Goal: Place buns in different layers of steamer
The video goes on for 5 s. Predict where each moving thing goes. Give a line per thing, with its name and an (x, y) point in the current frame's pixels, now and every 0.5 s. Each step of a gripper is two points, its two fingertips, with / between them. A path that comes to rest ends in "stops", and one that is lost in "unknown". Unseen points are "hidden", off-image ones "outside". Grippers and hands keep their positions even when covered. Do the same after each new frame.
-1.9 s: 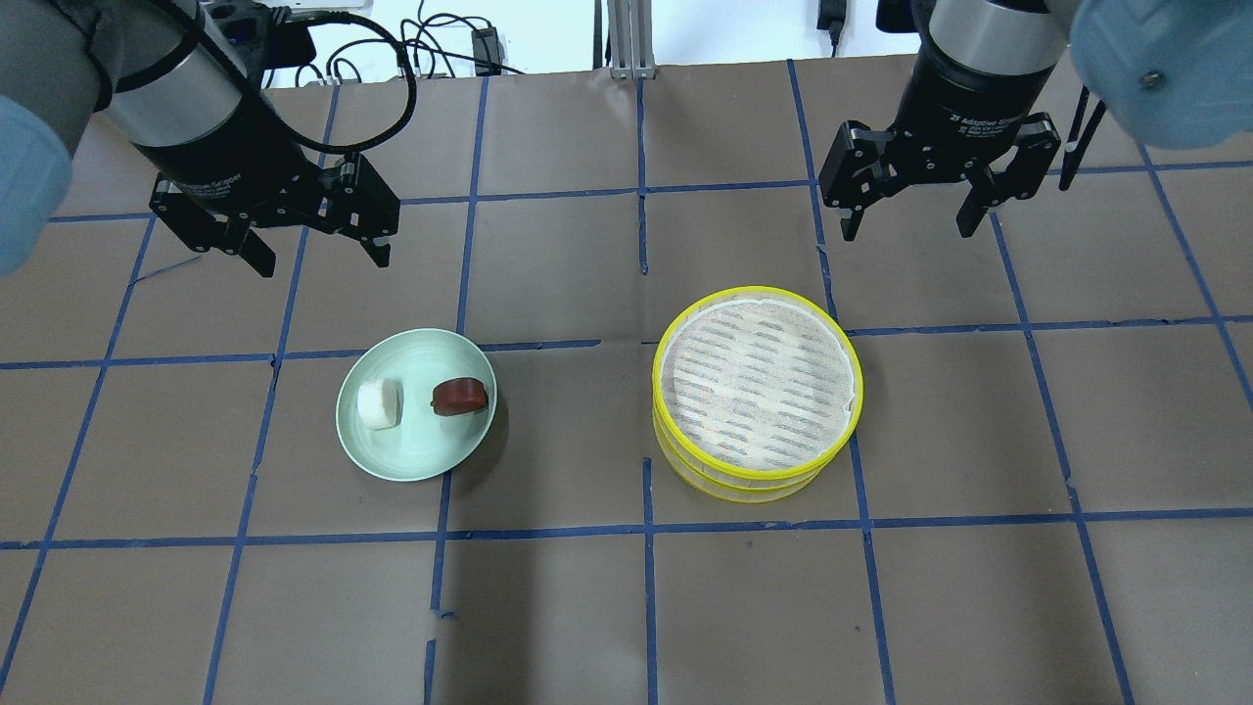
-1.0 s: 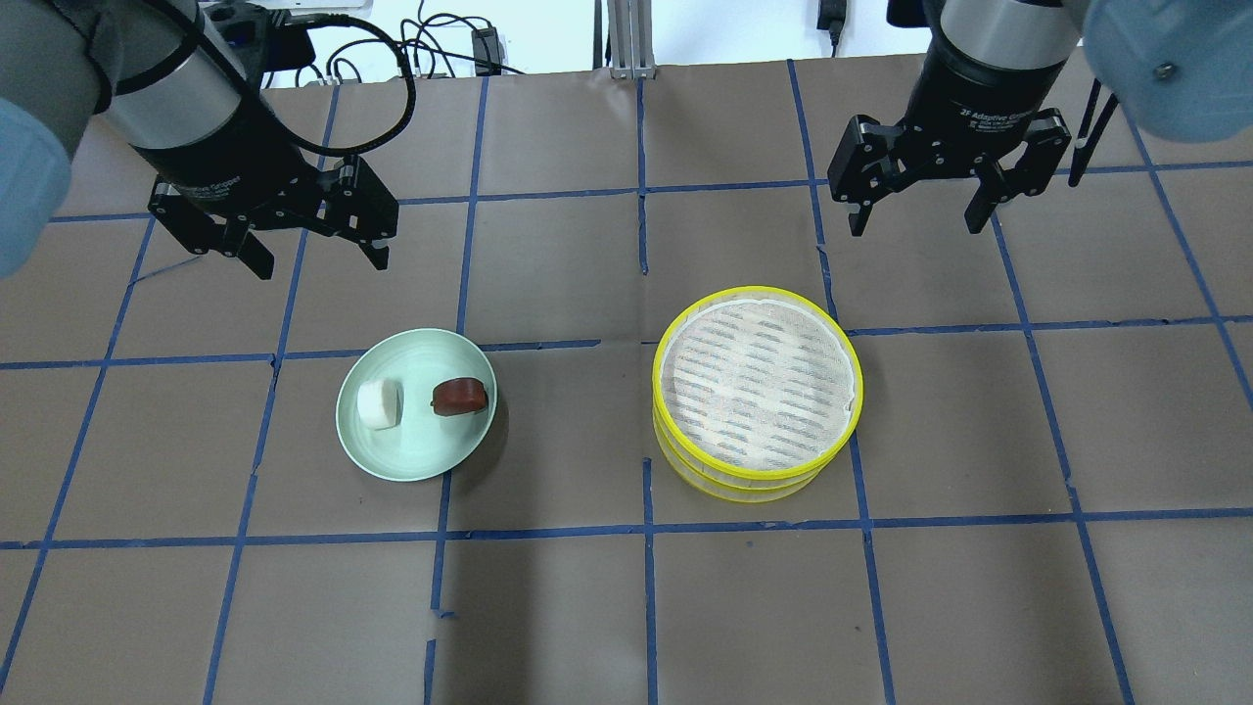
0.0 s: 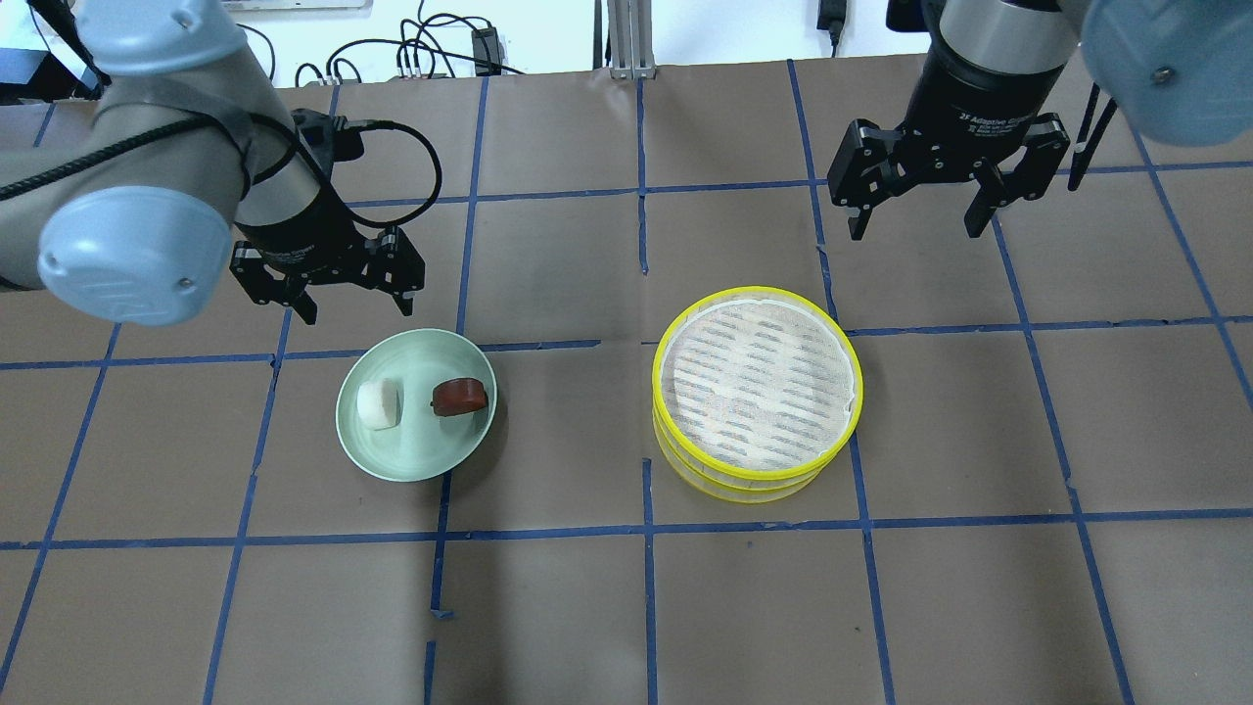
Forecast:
white bun: (378, 403) (378, 403) (378, 403) (379, 403) (383, 399) (389, 390) (401, 351) (415, 317) (442, 322) (500, 330) (610, 335)
yellow steamer layer with white liner: (756, 388) (756, 388) (756, 388) (756, 388) (756, 388) (756, 388) (756, 388) (757, 381) (785, 356) (867, 312) (991, 297)
robot's left gripper: (317, 318)/(405, 310) (320, 355)/(399, 347) (334, 369)/(407, 361) (339, 378)/(408, 371) (358, 395)/(400, 390) (382, 378)/(388, 377) (385, 332)/(392, 331) (409, 305)/(415, 304) (422, 309)/(429, 307) (483, 318)/(490, 316) (600, 319)/(606, 316)
robot's right gripper: (859, 230)/(965, 228) (856, 231)/(962, 229) (855, 233)/(962, 230) (850, 238)/(954, 236) (835, 286)/(930, 283) (821, 331)/(903, 328) (817, 358)/(881, 356) (846, 362)/(863, 361) (862, 352)/(870, 352) (960, 302)/(968, 301) (1128, 268)/(1138, 268)

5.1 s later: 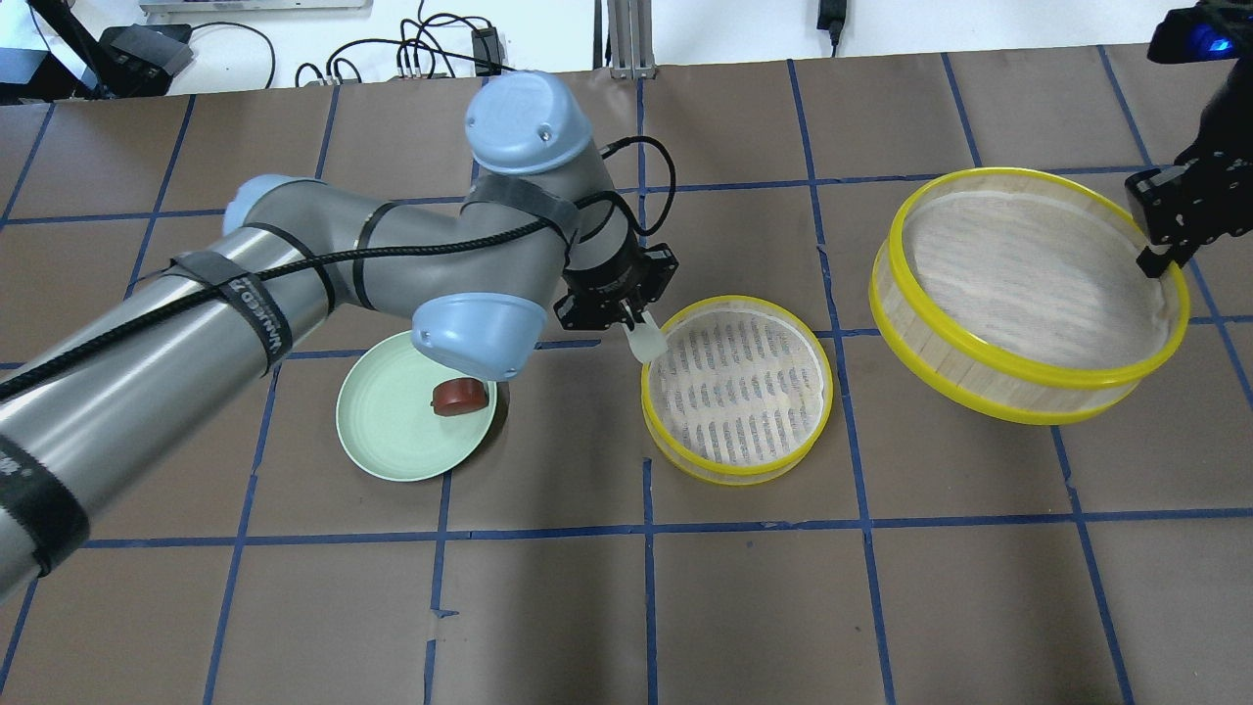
white bun: (644, 337) (706, 357) (703, 372) (706, 350) (709, 335) (709, 335) hidden hidden hidden hidden hidden
brown bun: (458, 396) (458, 396) (458, 396) (458, 396) (458, 396) (458, 396) (458, 396) (459, 396) (462, 398) (453, 367) (442, 324)
yellow steamer layer with white liner: (1028, 294) (1035, 308) (1034, 313) (1037, 312) (1034, 309) (920, 312) (769, 341) (759, 362) (752, 356) (745, 363) (743, 367)
robot's left gripper: (634, 324)/(638, 322) (700, 344)/(703, 342) (690, 359)/(735, 330) (676, 366)/(743, 324) (609, 316)/(682, 291) (448, 310)/(520, 304) (408, 383)/(477, 376) (416, 396)/(482, 387) (437, 400)/(478, 393) (450, 374)/(458, 372) (433, 321)/(441, 319)
robot's right gripper: (1147, 269)/(1157, 268) (1154, 278)/(1163, 277) (1154, 284)/(1164, 283) (1160, 284)/(1169, 283) (1151, 279)/(1160, 278) (1016, 266)/(1025, 265) (872, 316)/(880, 315) (854, 335)/(861, 334) (846, 332)/(852, 330) (837, 336)/(844, 335) (837, 341)/(844, 339)

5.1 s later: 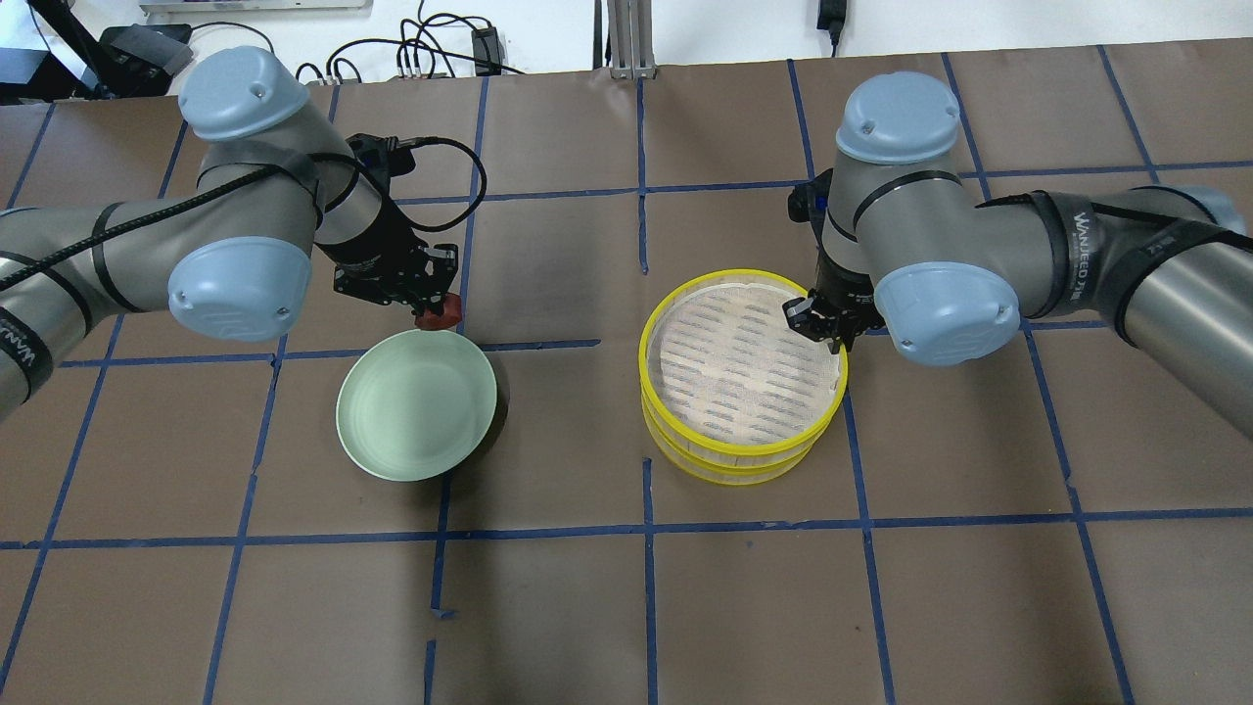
brown bun: (439, 311) (464, 301) (509, 293) (624, 296) (722, 302) (757, 308) (765, 313) stops
robot's left gripper: (431, 312)/(439, 311) (454, 297)/(463, 294) (493, 295)/(501, 292) (617, 295)/(625, 290) (732, 305)/(739, 300) (709, 314)/(767, 276) (660, 306)/(737, 273) (475, 242)/(558, 235) (293, 247)/(384, 237) (266, 261)/(361, 250) (263, 267)/(360, 257)
robot's right gripper: (837, 343)/(843, 342) (828, 341)/(851, 337) (836, 271)/(918, 265) (890, 219)/(995, 220) (891, 227)/(997, 230) (895, 228)/(1000, 231) (896, 228)/(1001, 231) (911, 215)/(1020, 215) stops

